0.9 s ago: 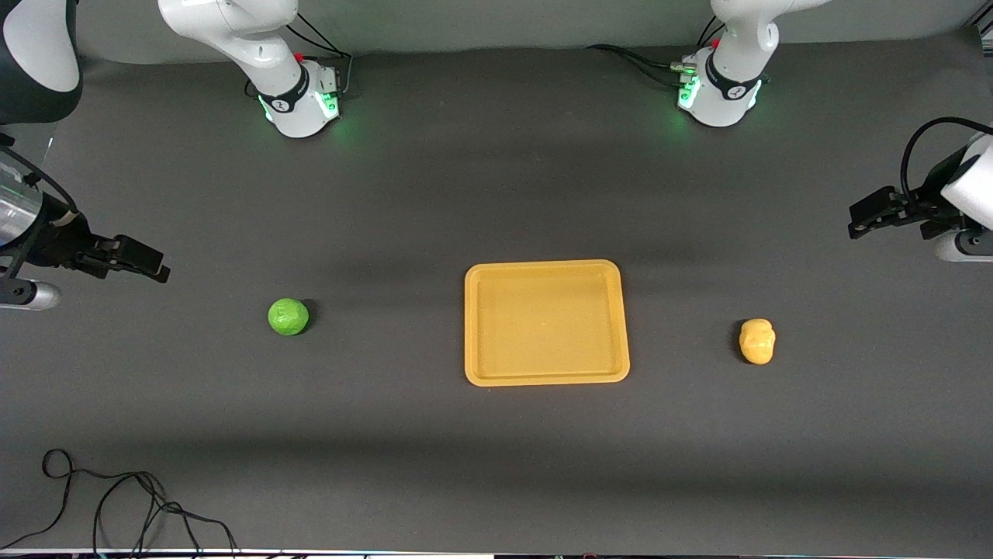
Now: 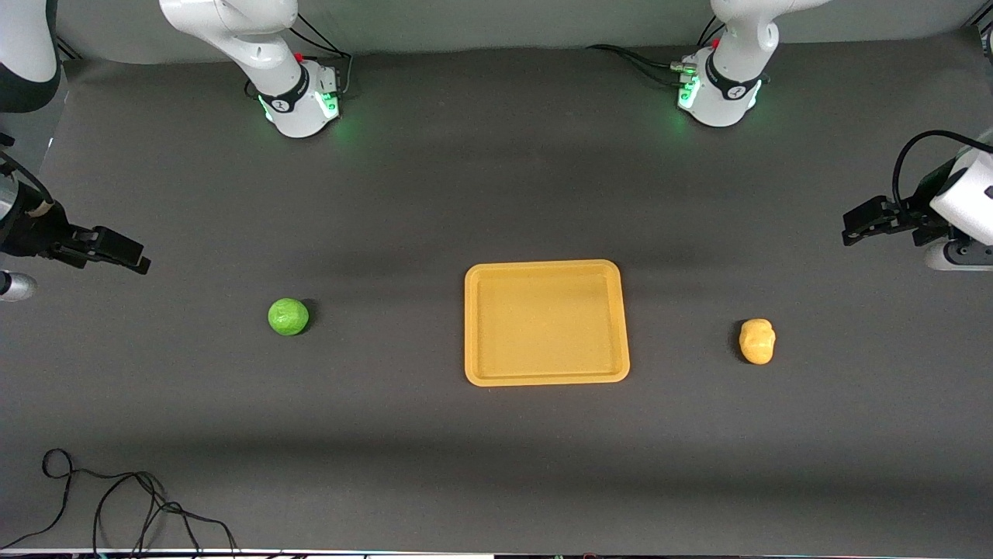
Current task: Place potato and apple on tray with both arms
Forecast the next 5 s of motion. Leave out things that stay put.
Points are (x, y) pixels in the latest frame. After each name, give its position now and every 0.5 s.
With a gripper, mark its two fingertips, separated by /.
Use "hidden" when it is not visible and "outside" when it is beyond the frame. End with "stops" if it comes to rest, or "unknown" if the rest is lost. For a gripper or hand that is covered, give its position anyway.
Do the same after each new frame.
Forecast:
green apple: (287, 317) (287, 317) (287, 317) (287, 317) (287, 317) (287, 317) (280, 319) (286, 322) (353, 322) (471, 317) (527, 316)
yellow potato: (757, 340) (757, 340) (757, 340) (758, 337) (754, 328) (664, 291) (622, 300) (599, 307) stops
robot's left gripper: (847, 240)/(912, 241) (810, 282)/(867, 283) (758, 337)/(803, 340) (743, 347)/(775, 347) (743, 344)/(772, 341) (656, 312)/(685, 306) (582, 307)/(608, 302) (582, 319)/(620, 311) (632, 339)/(676, 329) (755, 313)/(809, 307) (810, 267)/(872, 263)
robot's right gripper: (89, 262)/(145, 268) (95, 246)/(151, 251) (127, 274)/(179, 278) (191, 303)/(237, 306) (249, 315)/(289, 316) (267, 314)/(305, 315) (273, 321)/(304, 320) (266, 320)/(300, 319) (321, 320)/(356, 323) (467, 312)/(501, 316) (509, 309)/(541, 312)

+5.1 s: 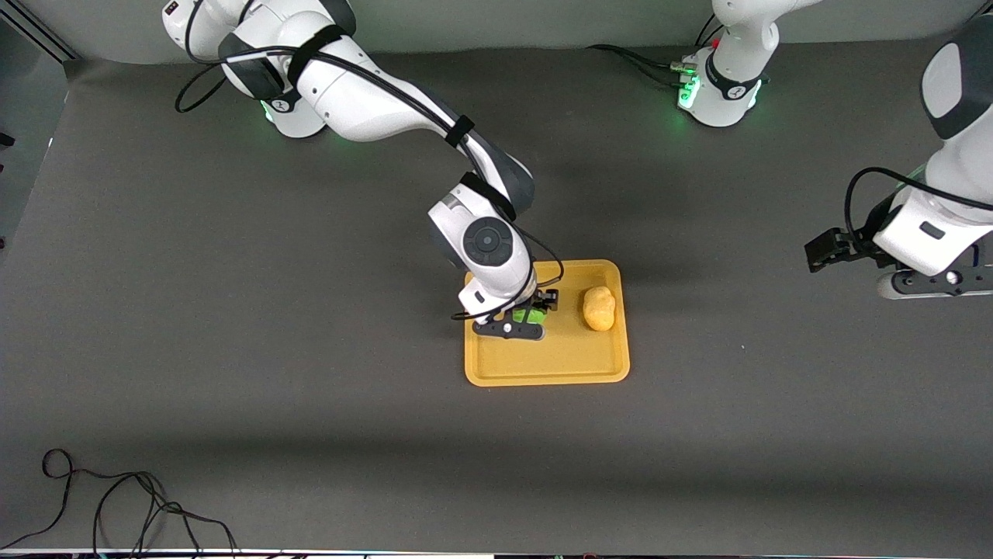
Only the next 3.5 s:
robot's left gripper: (815, 267)/(877, 263) (833, 252)/(897, 247) (855, 229)/(922, 222) (863, 229)/(930, 222) (853, 232)/(920, 227) (845, 239)/(909, 234) stops
robot's right gripper: (511, 307)/(542, 310) (504, 310)/(535, 313) (505, 311)/(536, 314) (486, 320)/(530, 325) (344, 321)/(394, 329) (194, 289)/(248, 294) (87, 265)/(142, 270) (90, 245)/(143, 251)

